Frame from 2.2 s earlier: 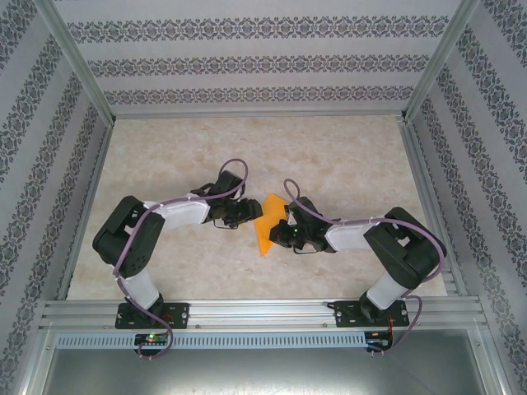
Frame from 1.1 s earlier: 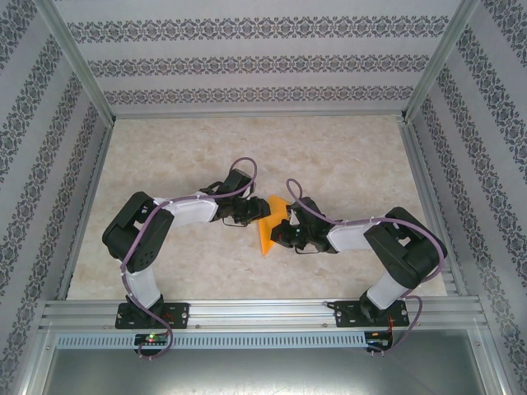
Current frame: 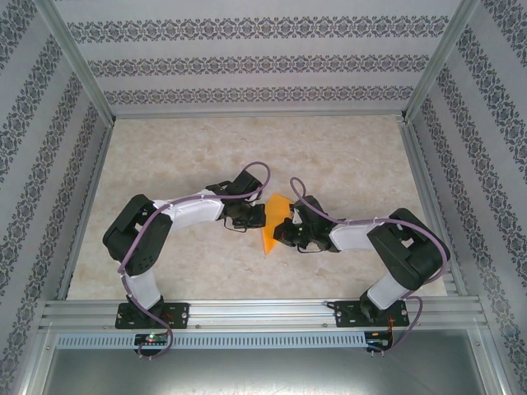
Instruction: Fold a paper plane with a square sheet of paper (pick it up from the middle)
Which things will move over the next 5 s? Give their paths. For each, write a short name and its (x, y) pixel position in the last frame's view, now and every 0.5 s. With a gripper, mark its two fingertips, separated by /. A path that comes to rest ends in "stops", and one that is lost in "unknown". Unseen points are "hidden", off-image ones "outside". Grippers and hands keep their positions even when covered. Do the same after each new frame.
orange folded paper: (273, 220) (276, 219) (277, 219) (277, 218) (278, 219) (282, 219) (283, 219) (285, 220) stops
robot's left gripper: (261, 225)/(263, 224) (262, 224)/(263, 224) (267, 223)/(269, 223) (272, 225)/(274, 225) (275, 227)/(277, 227) (279, 228)/(281, 228) (281, 228)/(283, 228) (281, 230)/(283, 230) (281, 230)/(283, 230) (287, 226)/(289, 226) (288, 225)/(290, 225)
robot's right gripper: (274, 236)/(274, 236) (279, 237)/(279, 237) (278, 236)/(278, 236) (277, 236)/(277, 236) (279, 236)/(279, 236) (282, 235)/(282, 235) (282, 234)/(282, 235) (289, 235)/(289, 235) stops

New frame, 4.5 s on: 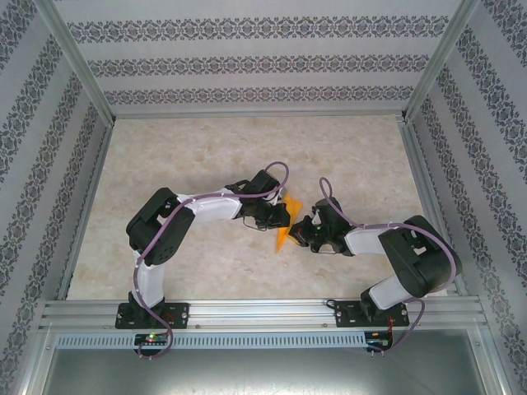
robot's left gripper: (287, 226)/(289, 226) (288, 225)/(290, 225) (287, 227)/(288, 227) (286, 227)/(290, 227) (289, 224)/(295, 222) (290, 225)/(292, 224) (289, 226)/(291, 226) (288, 226)/(290, 226) (278, 225)/(281, 225) (281, 235)/(284, 235) (278, 239)/(284, 240)
robot's right gripper: (288, 235)/(288, 235) (288, 232)/(288, 232) (288, 232)/(288, 232) (288, 232)/(289, 232) (297, 224)/(297, 224) (302, 206)/(302, 206) (290, 214)/(290, 214) stops

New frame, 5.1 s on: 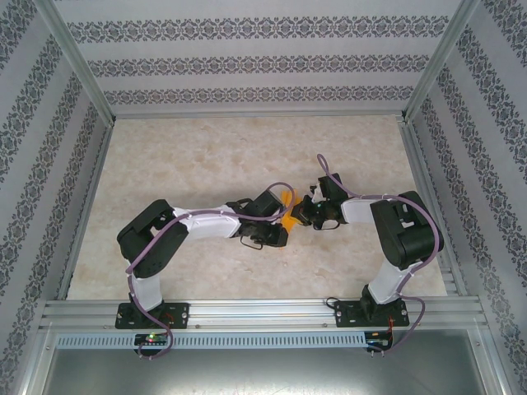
orange folded paper: (289, 214) (290, 214) (291, 213) (292, 212) (293, 211) (294, 212) (295, 212) (295, 212) (296, 212) (296, 212) (300, 212)
robot's left gripper: (278, 241)/(284, 242) (278, 243)/(281, 243) (278, 243)/(279, 243) (278, 243)/(278, 243) (271, 238)/(272, 239) (269, 236)/(271, 238) (262, 237)/(267, 241) (271, 230)/(274, 232) (281, 230)/(281, 230) stops

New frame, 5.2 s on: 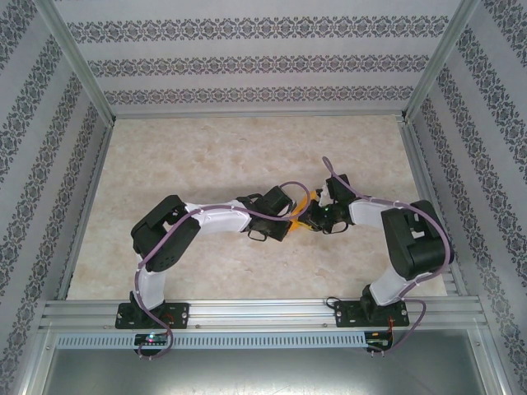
robot's left gripper: (282, 231)/(282, 231) (283, 230)/(284, 230) (284, 230)/(284, 230) (284, 230)/(284, 231) (279, 234)/(279, 235) (277, 236)/(278, 237) (262, 238)/(263, 238) (279, 231)/(280, 231) (286, 231)/(286, 231) stops
robot's right gripper: (298, 221)/(300, 223) (303, 216)/(303, 216) (292, 218)/(292, 218) (290, 218)/(290, 218) (290, 219)/(290, 219) (290, 219)/(290, 219) (290, 219)/(290, 219) (290, 218)/(290, 218) (290, 218)/(290, 218) (291, 216)/(291, 216) (288, 213)/(288, 213)

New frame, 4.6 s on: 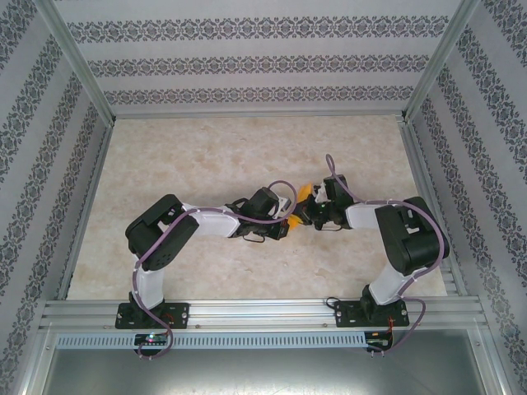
robot's left gripper: (286, 231)/(286, 231) (285, 231)/(286, 231) (284, 230)/(285, 230) (283, 228)/(283, 228) (282, 228)/(283, 228) (283, 228)/(283, 228) (283, 229)/(284, 230) (278, 218)/(288, 222) (272, 214)/(286, 222) (280, 216)/(291, 223) (281, 219)/(285, 221)
robot's right gripper: (291, 214)/(291, 214) (288, 213)/(288, 213) (291, 210)/(291, 210) (294, 203)/(294, 203) (306, 187)/(306, 187) (310, 181)/(310, 181) (321, 172)/(321, 173) (319, 187)/(325, 192) (318, 205)/(329, 213) (319, 212)/(330, 220) (318, 214)/(330, 223)

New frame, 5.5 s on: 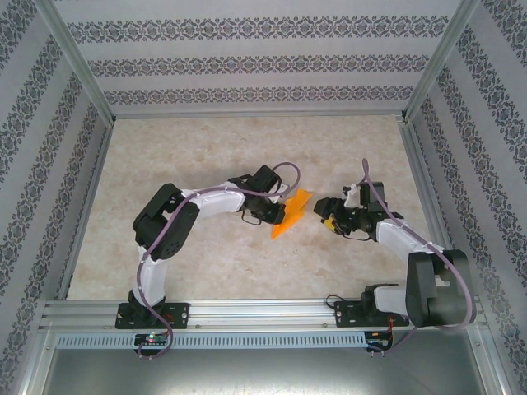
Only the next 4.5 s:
robot's right gripper: (312, 210)/(321, 220) (297, 215)/(306, 226) (288, 213)/(298, 224) (284, 210)/(293, 221) (282, 214)/(293, 225) (279, 214)/(290, 225) (276, 211)/(285, 221) stops

